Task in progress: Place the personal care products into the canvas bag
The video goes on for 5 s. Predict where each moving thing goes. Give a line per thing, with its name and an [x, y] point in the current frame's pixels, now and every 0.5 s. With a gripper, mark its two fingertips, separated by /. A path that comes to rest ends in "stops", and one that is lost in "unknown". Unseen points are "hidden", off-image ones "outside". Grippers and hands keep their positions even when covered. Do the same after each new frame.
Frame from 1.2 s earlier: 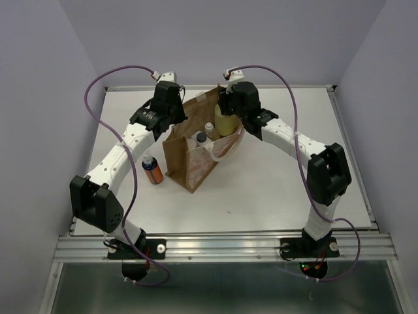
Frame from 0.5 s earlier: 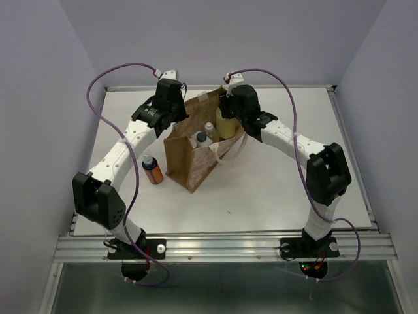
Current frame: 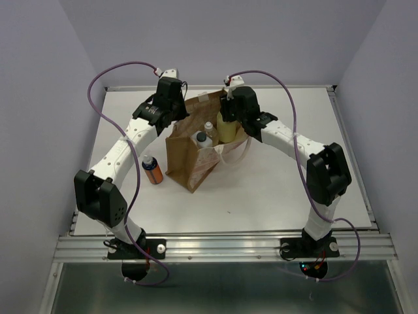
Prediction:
pale yellow bottle: [226, 126] [222, 128] [219, 127] [217, 126] stops
orange spray bottle: [152, 170] [152, 170] [152, 170] [152, 170] [152, 170] [152, 170] [152, 170] [152, 170] [152, 170] [152, 156] [150, 122]
robot's left gripper: [182, 111]/[182, 111] [183, 111]/[183, 111] [183, 111]/[183, 111] [183, 111]/[183, 111] [183, 110]/[183, 110] [182, 110]/[182, 110] [158, 110]/[181, 104] [138, 152]/[160, 143] [143, 170]/[164, 161] [144, 168]/[157, 162] [129, 145]/[144, 136]
robot's right gripper: [222, 109]/[229, 107] [218, 112]/[225, 110] [214, 109]/[231, 104] [212, 99]/[232, 93] [227, 90]/[250, 90] [235, 120]/[241, 121] [234, 122]/[237, 122] stops

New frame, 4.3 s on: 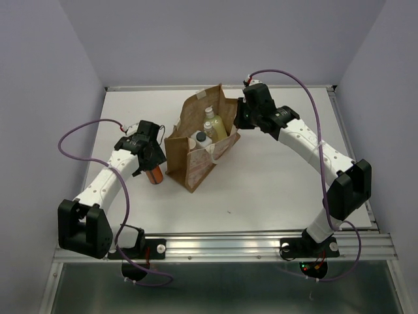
orange spray bottle: [152, 170] [151, 136] [150, 102] [203, 122] [194, 142] [193, 140] hidden hidden hidden hidden hidden
robot's left gripper: [141, 171]/[159, 163] [139, 168]/[153, 161] [137, 104]/[155, 97] [196, 122]/[213, 124] [189, 140]/[206, 142] [190, 139]/[206, 142] [188, 140]/[205, 144] [186, 151]/[202, 154] [186, 155]/[202, 158] [183, 162]/[198, 164] [180, 162]/[197, 164]

